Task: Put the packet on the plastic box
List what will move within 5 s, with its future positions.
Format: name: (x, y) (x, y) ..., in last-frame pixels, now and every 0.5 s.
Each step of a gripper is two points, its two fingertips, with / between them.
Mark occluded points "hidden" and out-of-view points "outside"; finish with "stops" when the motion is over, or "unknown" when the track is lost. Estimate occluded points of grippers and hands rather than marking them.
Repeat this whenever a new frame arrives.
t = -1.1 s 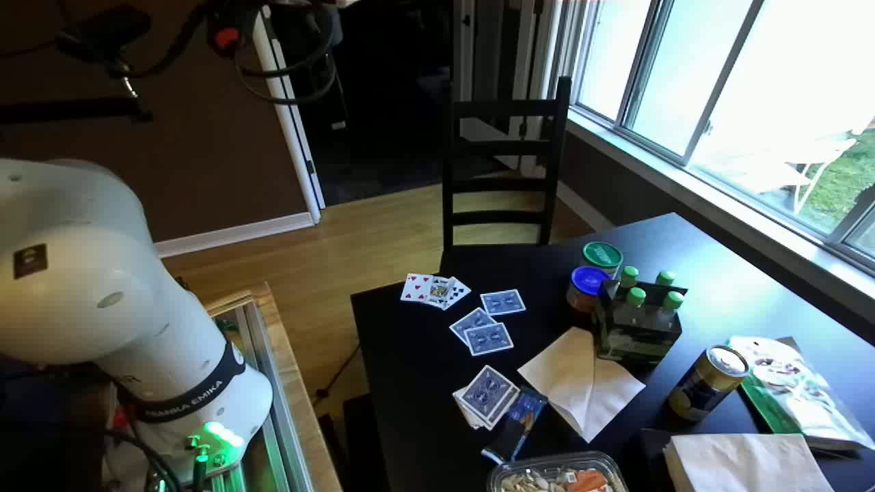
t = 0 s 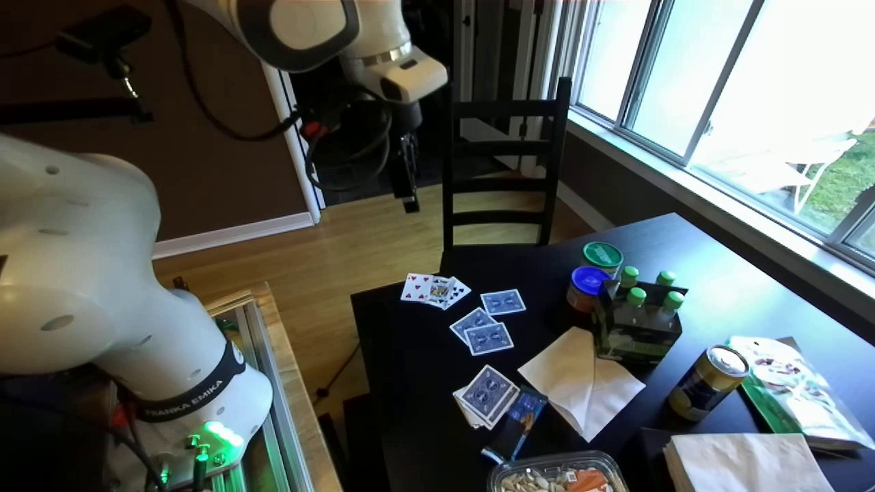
blue snack packet: (515, 425) (515, 425) (515, 425) (515, 425) (515, 425) (515, 425) (515, 425) (515, 425) (513, 427) (520, 420) (537, 399)
gripper: (414, 207)/(416, 177) (460, 285)/(473, 255) (476, 331)/(501, 306) (473, 359)/(497, 335) (480, 360)/(504, 336) (499, 381)/(517, 357) (510, 396)/(529, 375) (520, 402)/(532, 387) (529, 399)/(533, 394) (536, 394)/(536, 393) (547, 368)/(548, 368)

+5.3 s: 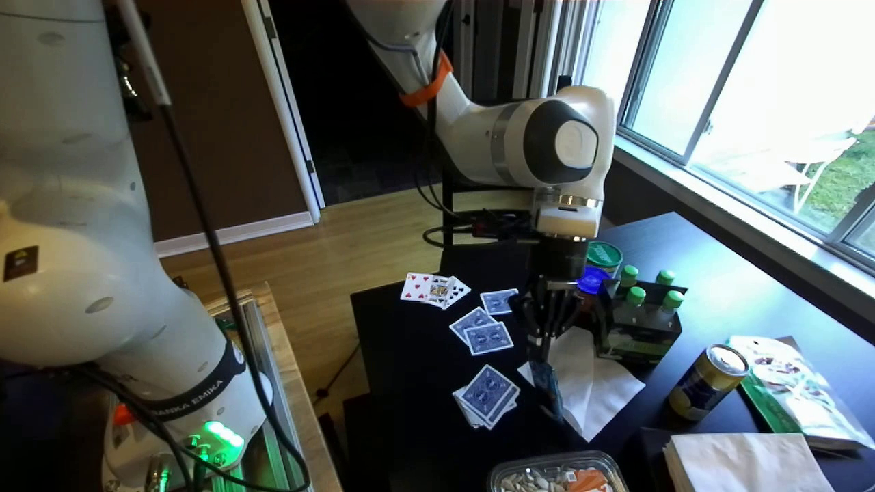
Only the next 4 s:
blue snack packet: (547, 388) (534, 402) (520, 440) hidden hidden hidden hidden hidden hidden
gripper: (541, 360)/(541, 360) (523, 364)/(523, 365) (514, 397)/(514, 397) (520, 441)/(520, 441) (554, 474)/(555, 475) outside (619, 463)/(656, 470) (564, 369)/(623, 358) (512, 308)/(576, 298)

